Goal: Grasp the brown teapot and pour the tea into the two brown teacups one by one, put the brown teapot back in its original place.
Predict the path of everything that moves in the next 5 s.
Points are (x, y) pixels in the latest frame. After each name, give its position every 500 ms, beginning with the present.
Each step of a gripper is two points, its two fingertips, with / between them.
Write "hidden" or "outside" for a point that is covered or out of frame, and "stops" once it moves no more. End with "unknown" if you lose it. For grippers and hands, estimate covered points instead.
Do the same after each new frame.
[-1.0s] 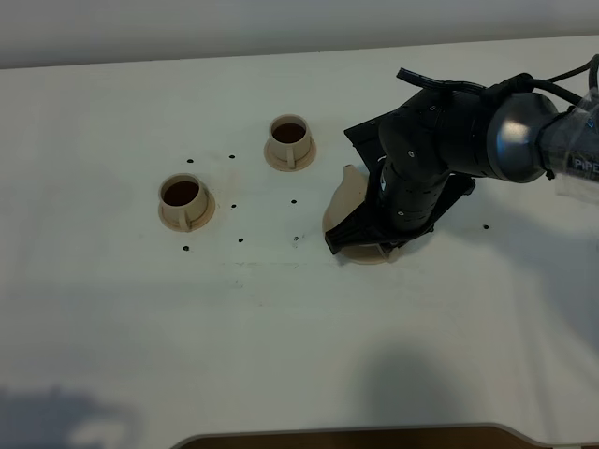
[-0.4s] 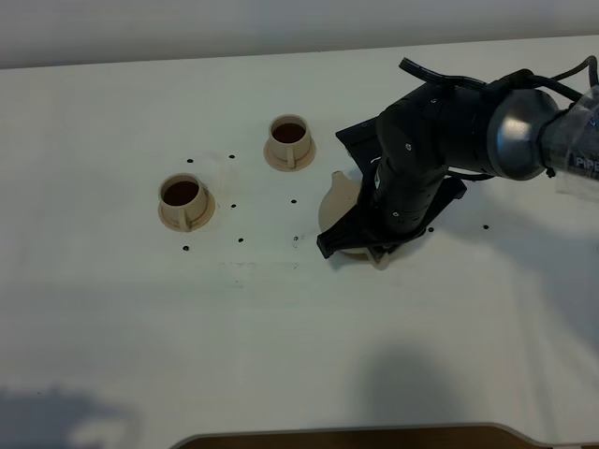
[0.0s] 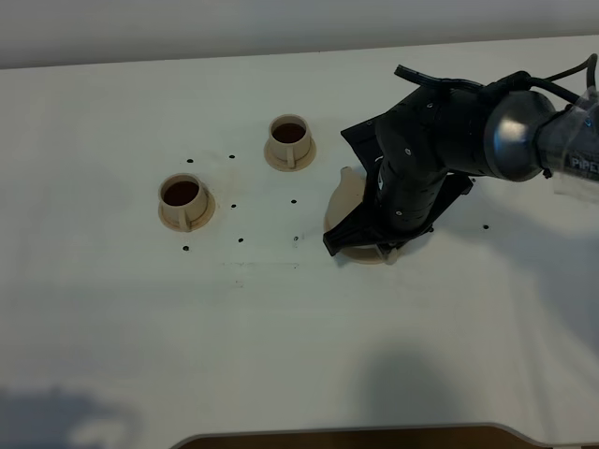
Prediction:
black robot gripper: (384, 254)/(395, 247) (384, 256)/(395, 250) (383, 268)/(416, 250) (486, 334)/(514, 310) (588, 416)/(597, 391) outside outside outside outside outside outside

